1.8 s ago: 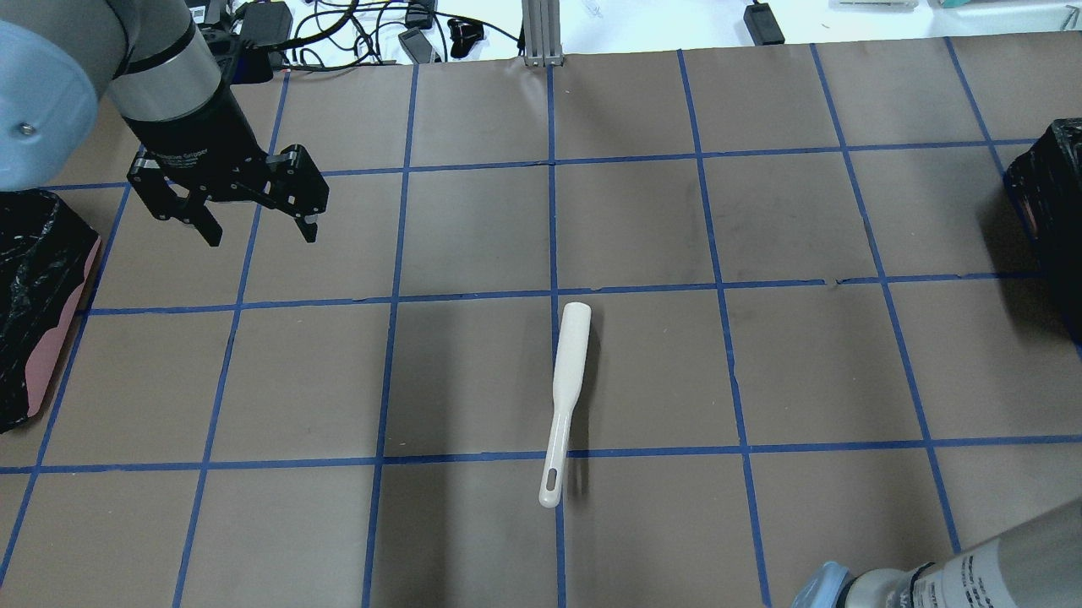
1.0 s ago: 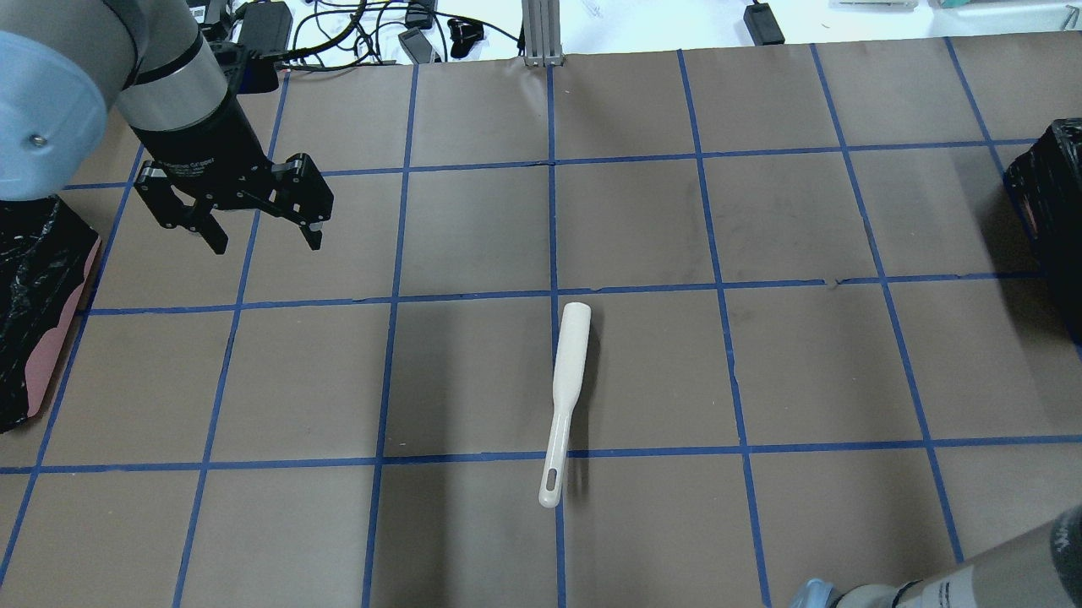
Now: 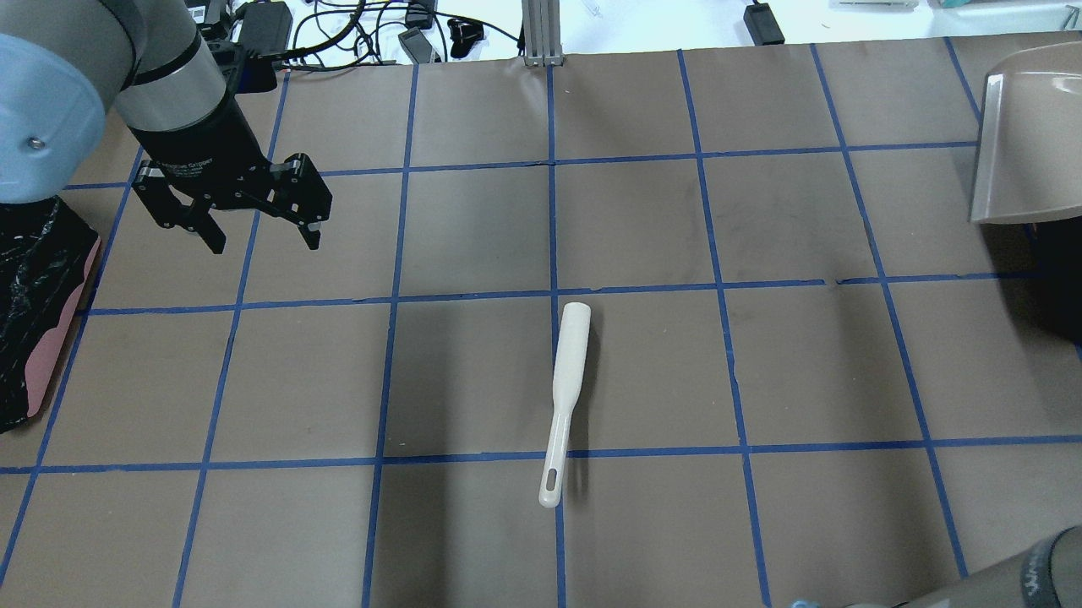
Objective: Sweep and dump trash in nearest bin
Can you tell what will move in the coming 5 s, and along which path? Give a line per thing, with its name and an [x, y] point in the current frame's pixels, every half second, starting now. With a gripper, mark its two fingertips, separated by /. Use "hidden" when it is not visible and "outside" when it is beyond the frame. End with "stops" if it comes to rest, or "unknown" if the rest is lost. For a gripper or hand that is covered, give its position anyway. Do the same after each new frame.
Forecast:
white dustpan: [1041, 133] [955, 120] [852, 107] [775, 110] [705, 127] [634, 157] [563, 187] [555, 194] stops
robot's left gripper: [224, 246]/[312, 242] [224, 233]/[311, 229] [253, 221]/[336, 215] stops
robot's right gripper: outside outside [959, 138]/[975, 118] [814, 159]/[835, 146] [677, 186]/[699, 180] [593, 225]/[615, 222] [562, 245]/[583, 243] [559, 248]/[581, 246] [559, 250]/[580, 249] stops

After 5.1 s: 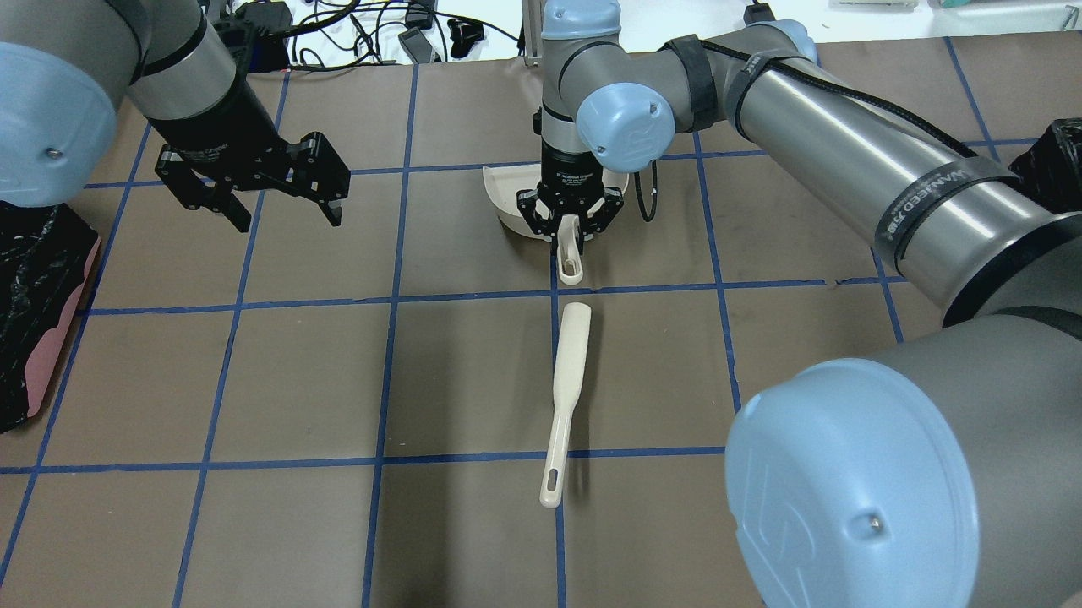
robot's left gripper: [251, 227]/[335, 220] [247, 231]/[333, 225] [245, 227]/[331, 221] [249, 206]/[334, 200] stops
robot's right gripper: [554, 255]/[576, 255] [541, 255]/[588, 255] [542, 227]/[605, 228] [597, 198]/[675, 195] [639, 238]/[730, 234] [684, 166]/[776, 164] [708, 154]/[800, 148] [708, 163]/[800, 156] stops

